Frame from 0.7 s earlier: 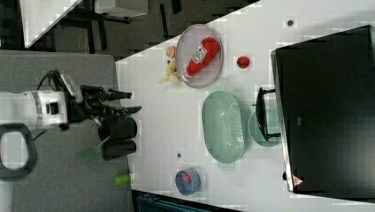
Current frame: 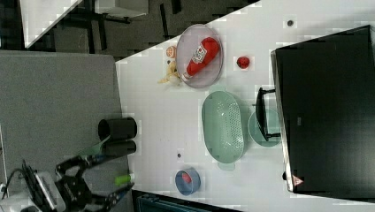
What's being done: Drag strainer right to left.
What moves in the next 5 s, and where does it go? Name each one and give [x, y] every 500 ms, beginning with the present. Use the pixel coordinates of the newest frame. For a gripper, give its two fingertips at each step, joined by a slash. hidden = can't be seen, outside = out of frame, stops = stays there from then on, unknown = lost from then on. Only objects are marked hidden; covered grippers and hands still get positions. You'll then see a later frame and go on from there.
green oval strainer: [224, 127] [224, 127] [224, 127] [224, 127] [218, 126] [211, 124] [202, 127] [193, 130] [182, 128] [172, 128] [163, 128]
robot gripper: [116, 156]/[134, 184] [157, 139]/[170, 166] [198, 122]/[205, 148] [223, 110]/[228, 133] [214, 112]/[219, 134] [205, 114]/[209, 136] [198, 117]/[201, 138] [190, 119]/[192, 140] [179, 118]/[181, 139] [170, 118]/[171, 138] [162, 119]/[163, 138]

